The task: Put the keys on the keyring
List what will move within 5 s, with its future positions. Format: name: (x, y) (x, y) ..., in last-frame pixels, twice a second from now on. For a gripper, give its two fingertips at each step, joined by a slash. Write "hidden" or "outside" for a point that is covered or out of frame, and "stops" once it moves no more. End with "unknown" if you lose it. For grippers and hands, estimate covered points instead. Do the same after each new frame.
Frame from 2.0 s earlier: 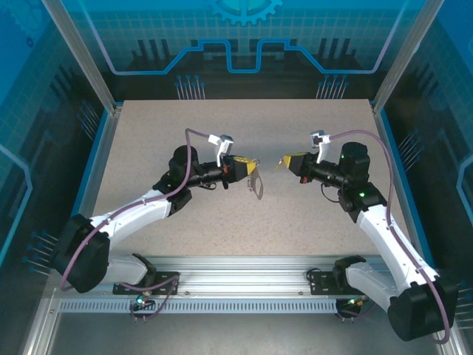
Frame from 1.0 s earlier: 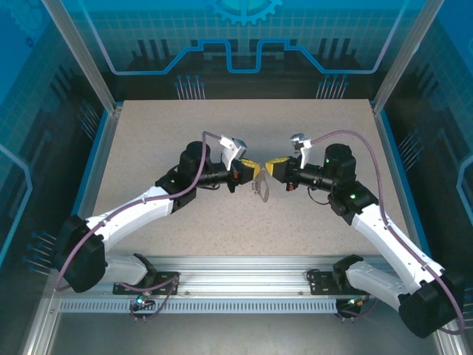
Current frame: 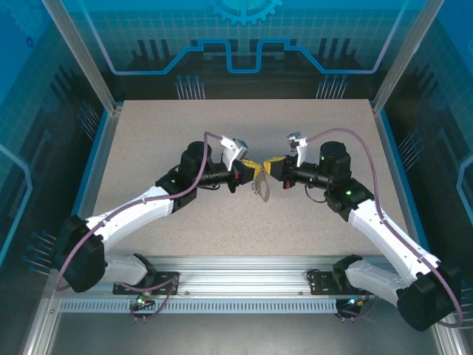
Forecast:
keyring with metal plate: (261, 184) (262, 182) (262, 179) (262, 176) (264, 168) (265, 165) stops
key with yellow tag: (265, 168) (265, 168) (265, 169) (264, 166) (266, 158) (267, 156) (268, 158) (269, 160) (270, 160) stops
robot's left gripper: (259, 169)/(260, 169) (258, 167)/(259, 167) (258, 167)/(259, 167) (260, 160)/(260, 161) (261, 153)/(261, 154) (264, 149)/(264, 150) (265, 150)/(265, 150) (265, 150)/(265, 150) (264, 149)/(265, 150) (250, 141)/(255, 147) (251, 131)/(258, 142)
robot's right gripper: (266, 163)/(266, 163) (269, 163)/(269, 163) (266, 167)/(266, 167) (276, 171)/(281, 169) (280, 153)/(286, 149) (272, 150)/(277, 145) (269, 151)/(272, 147) (269, 148)/(270, 148) stops

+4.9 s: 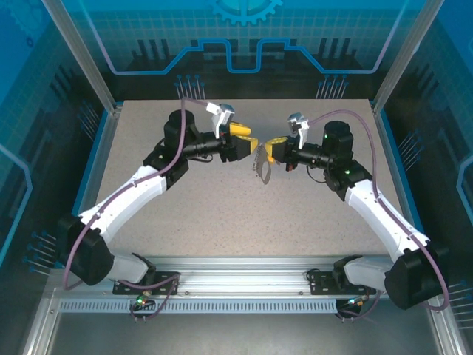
keyring with metal plate: (262, 163) (262, 167) (262, 167) (262, 168) (262, 166) (259, 166) (259, 165) (259, 165) (260, 165) (258, 162) (254, 155)
key with yellow tag: (271, 156) (271, 159) (271, 160) (271, 160) (268, 154) (266, 152) (265, 153) (265, 154) (264, 155) (263, 151) (260, 146)
robot's left gripper: (250, 131)/(257, 141) (255, 141)/(261, 149) (257, 146)/(262, 153) (260, 149)/(262, 152) (264, 149)/(264, 150) (261, 148)/(261, 148) (261, 147)/(261, 148) (261, 148)/(261, 148) (261, 147)/(261, 147) (260, 146)/(260, 146) (257, 137)/(257, 137)
robot's right gripper: (267, 145)/(267, 145) (266, 149)/(266, 149) (266, 149)/(266, 149) (266, 149)/(266, 149) (273, 146)/(278, 141) (278, 155)/(284, 149) (270, 157)/(276, 150) (267, 149)/(271, 144) (268, 149)/(268, 149) (264, 153)/(264, 153) (266, 168)/(268, 163)

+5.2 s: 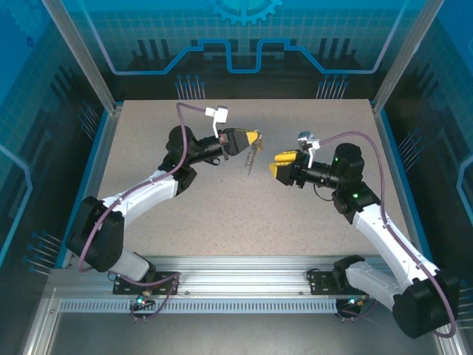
robot's right gripper: (271, 166)/(276, 158) (268, 154)/(275, 145) (260, 148)/(264, 143) (261, 152)/(261, 151) (262, 158)/(262, 157) (256, 158)/(256, 158) (267, 172)/(272, 165) (276, 151)/(282, 146) (271, 137)/(276, 133) (265, 136)/(269, 132) (263, 142)/(266, 139)

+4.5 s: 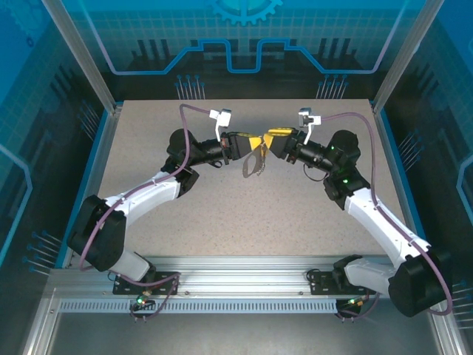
robot's left gripper: (260, 140)/(260, 140) (260, 140)/(260, 140) (260, 140)/(260, 140) (259, 139)/(260, 142) (251, 132)/(254, 139) (248, 126)/(251, 132) (250, 136)/(252, 140) (256, 138)/(257, 141) (259, 141)/(260, 143) (260, 143)/(260, 143) (257, 148)/(258, 148)
robot's right gripper: (266, 136)/(269, 132) (263, 142)/(266, 139) (263, 141)/(263, 141) (262, 143)/(263, 143) (266, 139)/(267, 139) (264, 138)/(264, 138) (263, 139)/(263, 138) (262, 140)/(262, 139) (262, 140)/(262, 140) (263, 141)/(265, 136) (279, 153)/(286, 147)

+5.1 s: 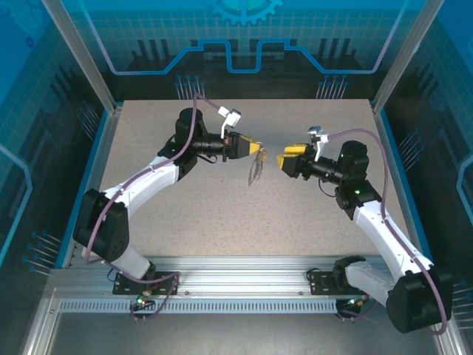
keyring with metal plate: (256, 165) (256, 171) (260, 165) (258, 158) (257, 154) (256, 153) (256, 152) (254, 154) stops
robot's left gripper: (259, 147)/(259, 147) (263, 151)/(263, 151) (263, 151)/(263, 151) (262, 147)/(262, 147) (260, 146)/(260, 146) (259, 144)/(259, 144) (258, 141)/(258, 142) (261, 139)/(262, 140) stops
robot's right gripper: (278, 156)/(286, 149) (264, 163)/(271, 155) (264, 160)/(265, 159) (264, 160)/(264, 160) (252, 159)/(252, 159) (252, 157)/(252, 157) (249, 157)/(250, 157) (253, 161)/(255, 159) (267, 166)/(272, 161) (273, 148)/(279, 145) (266, 138)/(270, 136)

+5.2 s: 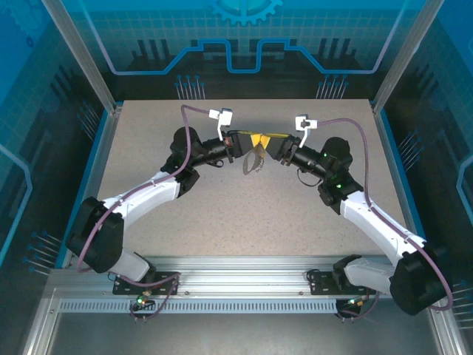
robot's left gripper: (260, 136)/(260, 137) (259, 135)/(260, 136) (244, 128)/(249, 133) (250, 128)/(253, 134) (253, 135)/(255, 139) (257, 139)/(258, 142) (259, 142)/(259, 142) (260, 144)/(260, 144) (260, 139)/(261, 139) stops
robot's right gripper: (263, 138)/(266, 136) (263, 136)/(263, 136) (268, 129)/(268, 129) (263, 137)/(263, 137) (262, 140)/(262, 140) (262, 139)/(262, 139) (261, 139)/(262, 139) (271, 147)/(274, 142) (267, 147)/(271, 142) (266, 144)/(266, 143) (263, 144)/(264, 144)

